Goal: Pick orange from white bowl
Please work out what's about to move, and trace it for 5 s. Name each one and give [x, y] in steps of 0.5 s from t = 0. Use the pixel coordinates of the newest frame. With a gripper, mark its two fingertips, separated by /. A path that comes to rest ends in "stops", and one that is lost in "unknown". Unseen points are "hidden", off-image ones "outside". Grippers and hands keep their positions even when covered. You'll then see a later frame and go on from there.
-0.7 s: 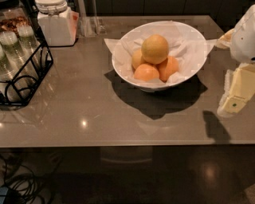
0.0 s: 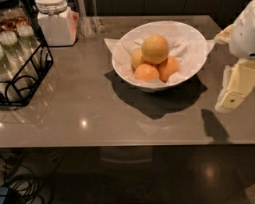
robot gripper with cream fingers: [221, 109]/[215, 40] [200, 86]/[190, 24] [192, 75]/[183, 16] [187, 71]/[180, 14] [175, 67]/[170, 18] [165, 65]/[162, 23] [161, 67]/[159, 30] [159, 69]/[158, 35] [158, 68]/[158, 37] [156, 65]/[157, 38] [155, 65]/[156, 38]

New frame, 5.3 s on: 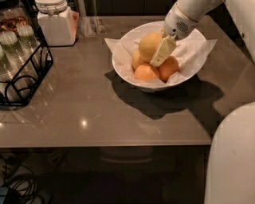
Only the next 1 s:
large yellowish orange: [153, 47] [167, 45] [187, 51]
robot gripper with cream fingers: [154, 65]/[155, 37] [167, 64]/[169, 34] [184, 73]/[187, 39]

